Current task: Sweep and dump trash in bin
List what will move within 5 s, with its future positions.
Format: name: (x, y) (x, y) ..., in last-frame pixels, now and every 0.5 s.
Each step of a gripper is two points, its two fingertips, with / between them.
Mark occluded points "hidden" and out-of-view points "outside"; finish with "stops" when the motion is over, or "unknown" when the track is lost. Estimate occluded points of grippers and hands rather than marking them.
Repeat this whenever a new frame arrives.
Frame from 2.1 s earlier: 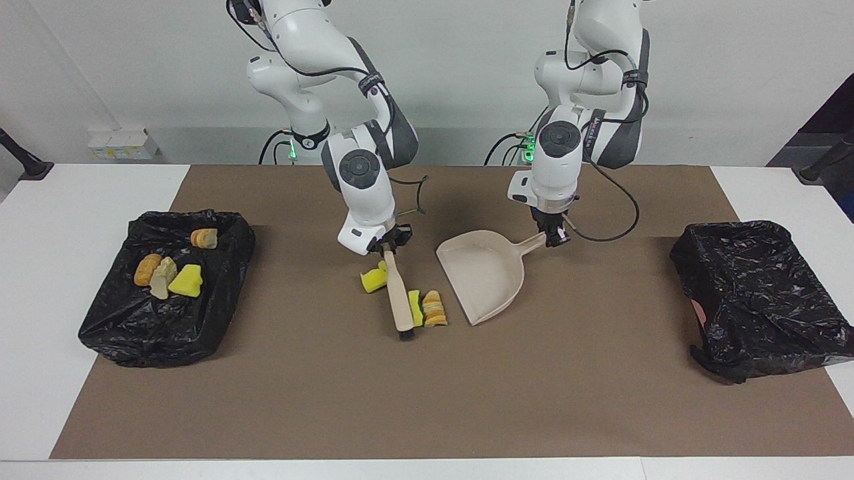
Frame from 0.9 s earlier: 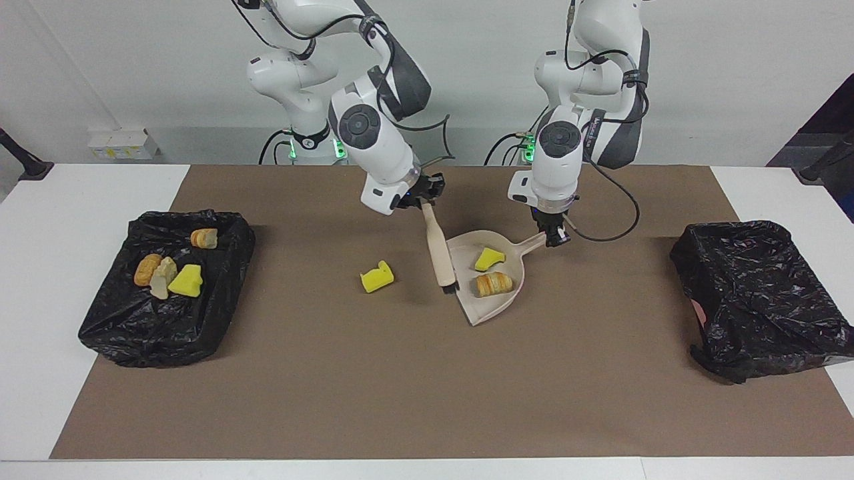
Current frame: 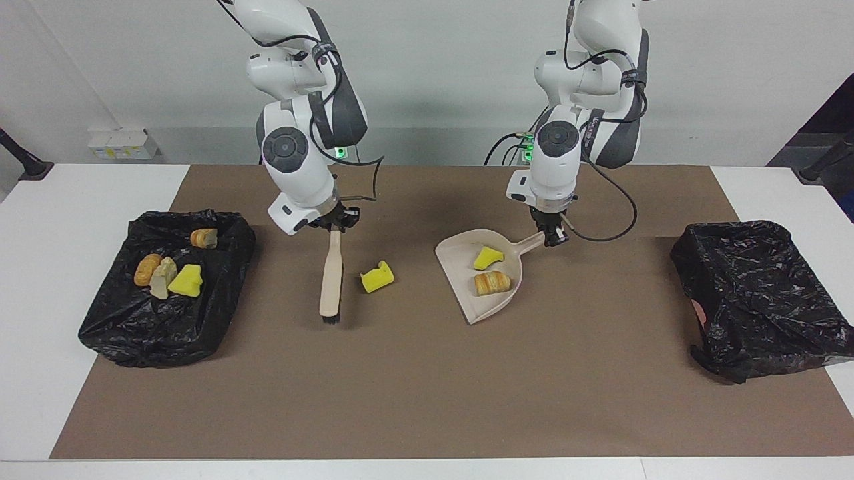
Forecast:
beige hand brush: (331, 276) (371, 275) (433, 256) (458, 236) (448, 217) (466, 206) stops
beige dustpan: (483, 272) (483, 272) (484, 273) (495, 284) (530, 284) (604, 279) (703, 275) (801, 272) (814, 257) (824, 250) (830, 254)
yellow sponge piece: (488, 256) (488, 256) (490, 257) (506, 270) (530, 269) (595, 266) (693, 265) (790, 264) (798, 249) (783, 253) (781, 258)
yellow sponge piece: (376, 277) (396, 274) (463, 254) (485, 261) (500, 269) (568, 272) (667, 277) (765, 281) (773, 260) (751, 268) (755, 275)
striped bread piece: (491, 283) (491, 283) (492, 283) (507, 292) (543, 291) (616, 286) (722, 282) (826, 278) (827, 272) (774, 322) (761, 324)
robot's left gripper: (542, 236)/(548, 245) (542, 236)/(548, 245) (542, 236)/(548, 245) (545, 237)/(554, 245) (570, 228)/(581, 235) (625, 212)/(638, 218) (710, 202)/(725, 205) (798, 196)/(816, 197) outside outside outside
robot's right gripper: (332, 231)/(343, 231) (367, 236)/(377, 236) (428, 219)/(437, 216) (448, 199)/(458, 196) (435, 180)/(444, 179) (457, 175)/(466, 175) (461, 185)/(470, 184) (451, 177)/(479, 177) (416, 160)/(453, 156) (347, 172)/(389, 163) (258, 176)/(305, 171)

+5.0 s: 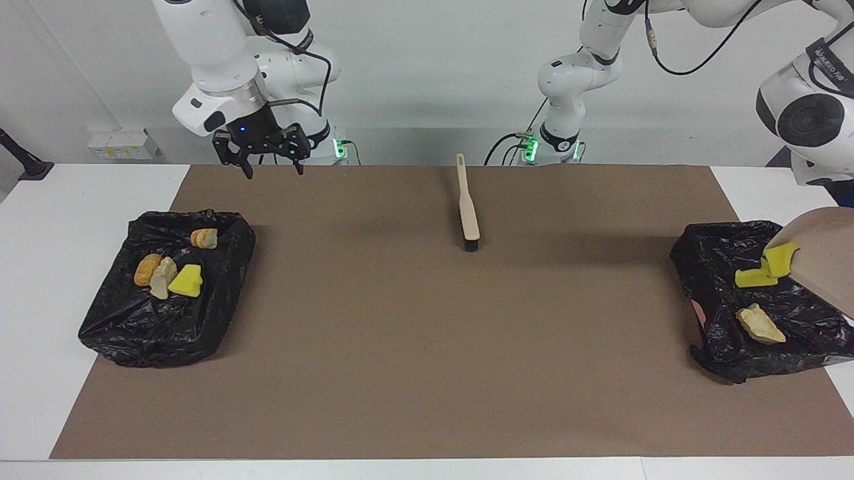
beige dustpan: (830, 255) (841, 269) (823, 276) (778, 283) (668, 296) (537, 319) (475, 325) (453, 329) stops
yellow sponge piece: (781, 259) (793, 315) (793, 326) hidden (793, 327) stops
yellow sponge piece: (755, 276) (762, 287) hidden hidden (770, 288) stops
robot's left gripper: outside outside outside (792, 195)/(813, 199) (656, 214)/(672, 216) (517, 244)/(532, 244) (456, 255)/(468, 256) (445, 263)/(457, 264) (445, 264)/(471, 266) (520, 261)/(558, 256) (596, 225)/(638, 225)
robot's right gripper: (253, 176)/(300, 172) (204, 171)/(251, 171) stops

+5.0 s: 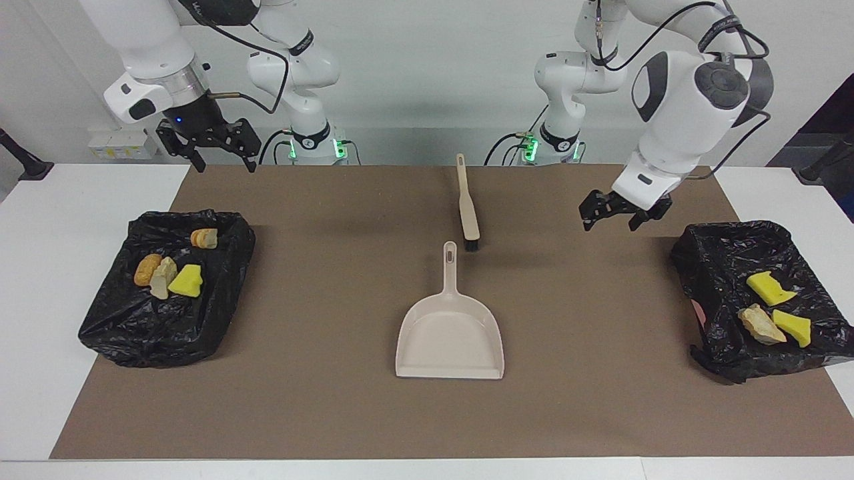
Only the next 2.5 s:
robot's left gripper: (590, 227)/(632, 227) (637, 202)/(681, 199) (663, 168)/(709, 165) (666, 164)/(713, 161) stops
robot's right gripper: (204, 170)/(251, 170) (204, 170)/(251, 170) (204, 170)/(251, 170) (204, 170)/(251, 170) (200, 169)/(247, 170) (174, 185)/(221, 186)

